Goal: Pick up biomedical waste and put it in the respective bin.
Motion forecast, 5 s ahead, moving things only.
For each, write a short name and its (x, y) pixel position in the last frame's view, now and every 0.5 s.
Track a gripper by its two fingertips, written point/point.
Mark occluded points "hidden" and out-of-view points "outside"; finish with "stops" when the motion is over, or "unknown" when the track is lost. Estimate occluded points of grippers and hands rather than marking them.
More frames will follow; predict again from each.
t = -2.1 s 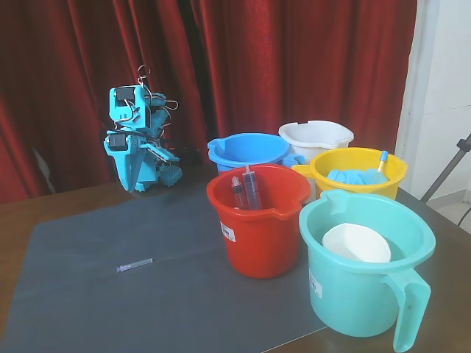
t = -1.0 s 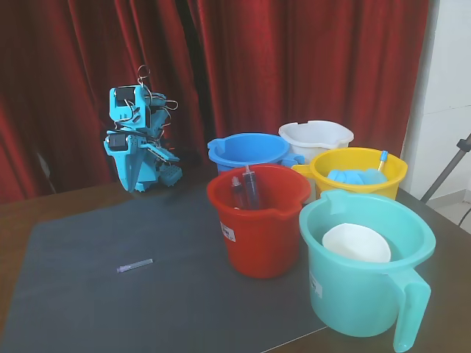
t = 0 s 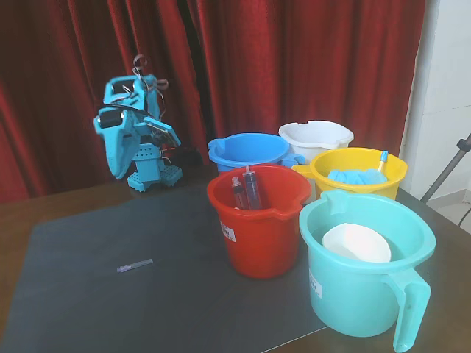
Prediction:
gripper: (120, 179)/(120, 179) (122, 241)/(122, 241) (118, 216)/(118, 216) (109, 240)/(109, 240) (126, 256)/(124, 259) (130, 256)/(130, 262) (129, 256)/(128, 262) (131, 271)/(130, 276) (139, 272)/(139, 275) (140, 272)/(140, 273) (128, 267)/(128, 268)

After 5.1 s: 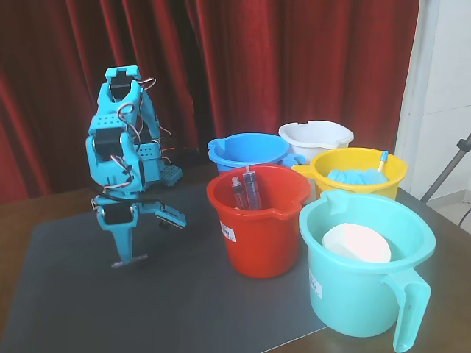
capped needle with purple hub: (130, 261) (147, 184) (185, 113) (268, 83) (312, 92) (322, 109) hidden hidden hidden hidden hidden
gripper: (129, 262)/(129, 262) (130, 191)/(129, 191) (199, 108)/(198, 107) (277, 85)/(277, 84) (322, 94)/(322, 93) (322, 112)/(323, 111) (318, 101)/(320, 100) (313, 102)/(318, 99) (241, 15)/(241, 15) (155, 107)/(155, 107) (156, 166)/(156, 166)

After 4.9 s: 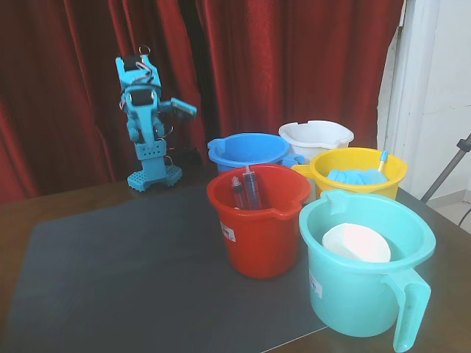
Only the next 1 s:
gripper: (154, 156)/(154, 156) (153, 182)/(153, 182) (149, 183)/(149, 183)

